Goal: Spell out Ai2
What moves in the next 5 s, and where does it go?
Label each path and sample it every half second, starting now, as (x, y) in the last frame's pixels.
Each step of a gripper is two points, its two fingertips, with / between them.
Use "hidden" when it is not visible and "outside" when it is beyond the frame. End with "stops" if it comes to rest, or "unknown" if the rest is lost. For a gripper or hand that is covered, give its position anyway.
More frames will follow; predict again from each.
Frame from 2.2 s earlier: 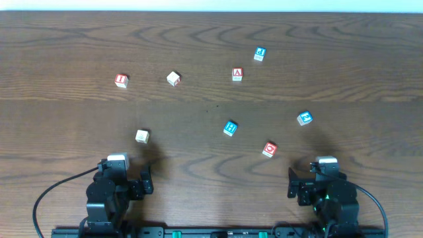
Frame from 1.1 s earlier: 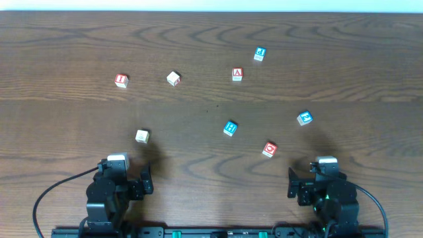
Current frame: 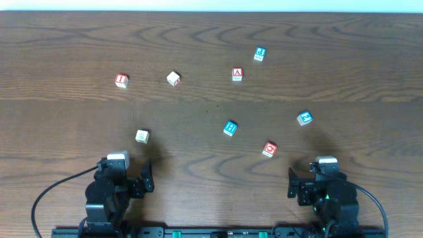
robot's left gripper: (122, 155)/(154, 158) (122, 133)/(155, 139) (122, 76)/(155, 88) (106, 49)/(137, 58) (101, 45)/(130, 52) (112, 56)/(138, 62) (114, 61)/(140, 66) (116, 67)/(140, 71) (121, 76)/(138, 79) (119, 73)/(132, 76) (121, 73)/(129, 75)

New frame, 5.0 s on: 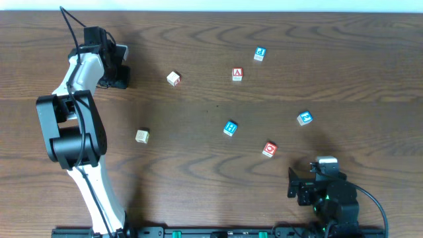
robot's left gripper: (121, 73)/(129, 75) (123, 72)/(131, 72) (192, 49)/(200, 51) (225, 88)/(233, 89) (226, 88)/(234, 89) (221, 101)/(228, 101) (222, 102)/(230, 103) (217, 104)/(232, 105) (217, 104)/(233, 105) (219, 101)/(234, 103) (219, 100)/(234, 103)

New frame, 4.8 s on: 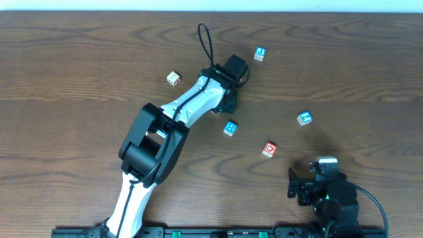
robot's left gripper: (219, 100)/(234, 103) (221, 85)/(240, 92) (232, 59)/(255, 73) (232, 62)/(256, 70) (235, 73)/(258, 77) (238, 72)/(258, 74) (240, 71)/(254, 72) (238, 70)/(249, 71) (237, 70)/(246, 70) (237, 70)/(245, 71) (218, 54)/(226, 55)

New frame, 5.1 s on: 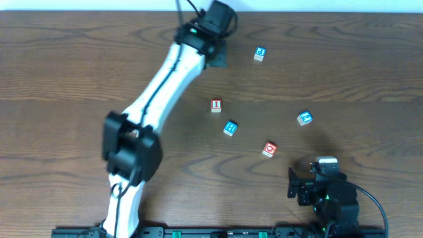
robot's left gripper: (211, 49)/(219, 50) (192, 65)/(200, 66) (196, 97)/(204, 97) (207, 107)/(214, 108) (208, 107)/(215, 107) (209, 103)/(216, 103) (206, 103)/(218, 103) (208, 88)/(221, 89) (191, 80)/(192, 80) (141, 62)/(154, 60) (130, 62)/(163, 57)
robot's right gripper: (290, 170)/(324, 168) (290, 170)/(324, 168) (290, 170)/(324, 168) (290, 170)/(324, 168) (290, 170)/(324, 168) (290, 170)/(324, 168) (290, 170)/(324, 168) (290, 170)/(324, 168) (290, 170)/(324, 168) (291, 170)/(325, 167) (290, 160)/(324, 157)

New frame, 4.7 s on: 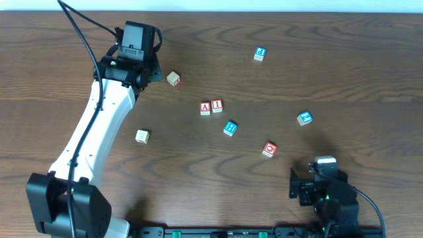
robot's left gripper: (138, 62)/(155, 59) (130, 61)/(163, 56) (131, 61)/(165, 59) (131, 60)/(165, 58) stops
robot's right gripper: (292, 170)/(326, 167) (288, 155)/(320, 154) (296, 140)/(326, 143) (295, 109)/(321, 125) (298, 103)/(317, 128) (295, 106)/(311, 130) (297, 110)/(305, 123) (298, 112)/(303, 119) (293, 105)/(298, 111) (243, 86)/(250, 88) (233, 102)/(239, 103)

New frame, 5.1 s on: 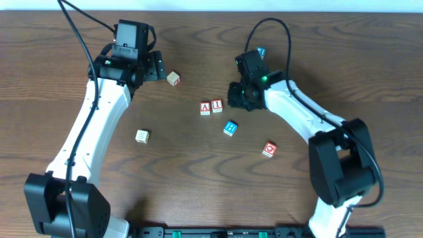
robot's left gripper: (125, 60)/(159, 57) (118, 60)/(152, 56) (119, 60)/(153, 56) (119, 60)/(153, 56) (119, 60)/(153, 56) (119, 60)/(153, 56) (119, 60)/(153, 56) (120, 60)/(153, 56) (152, 82)/(153, 82) (179, 100)/(180, 100) (190, 106)/(191, 106)
robot's right gripper: (231, 100)/(238, 101) (227, 100)/(234, 101) (227, 101)/(234, 101) (227, 102)/(234, 101) (222, 105)/(229, 104) (222, 105)/(230, 104) (219, 105)/(233, 104) (224, 92)/(226, 92) (236, 87)/(236, 87) (240, 94)/(240, 94) (236, 98)/(236, 98)

